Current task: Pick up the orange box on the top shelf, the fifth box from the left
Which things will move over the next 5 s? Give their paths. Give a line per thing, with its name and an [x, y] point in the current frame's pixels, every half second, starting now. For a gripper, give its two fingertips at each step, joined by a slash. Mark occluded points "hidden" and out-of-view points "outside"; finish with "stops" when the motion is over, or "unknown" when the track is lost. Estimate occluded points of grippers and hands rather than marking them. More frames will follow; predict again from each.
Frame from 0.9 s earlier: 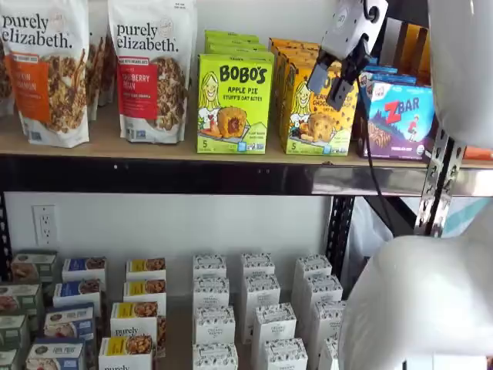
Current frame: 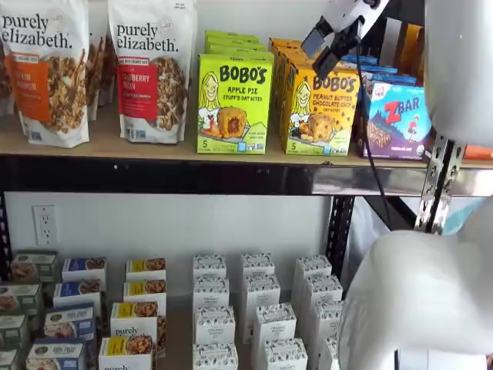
robot gripper: [307, 52]/[318, 74] [312, 50]/[320, 75] [315, 60]/[324, 87] [314, 61]/[323, 86] [312, 56]/[320, 82] [315, 61]/[323, 90] [319, 70]/[329, 100] [320, 75]/[330, 103] [320, 76]/[327, 104] stops

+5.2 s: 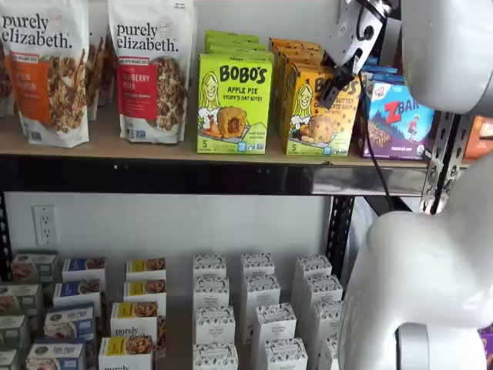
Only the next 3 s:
orange Bobo's oat bites box: [320, 109] [320, 109] [319, 108] [324, 104] [332, 111] [343, 127] [349, 137]
robot gripper: [320, 77]/[325, 105] [318, 82]/[322, 103] [317, 80]/[321, 101] [323, 76]/[327, 96] [330, 81]/[334, 103] [342, 96]/[347, 120] [347, 105]/[353, 129]

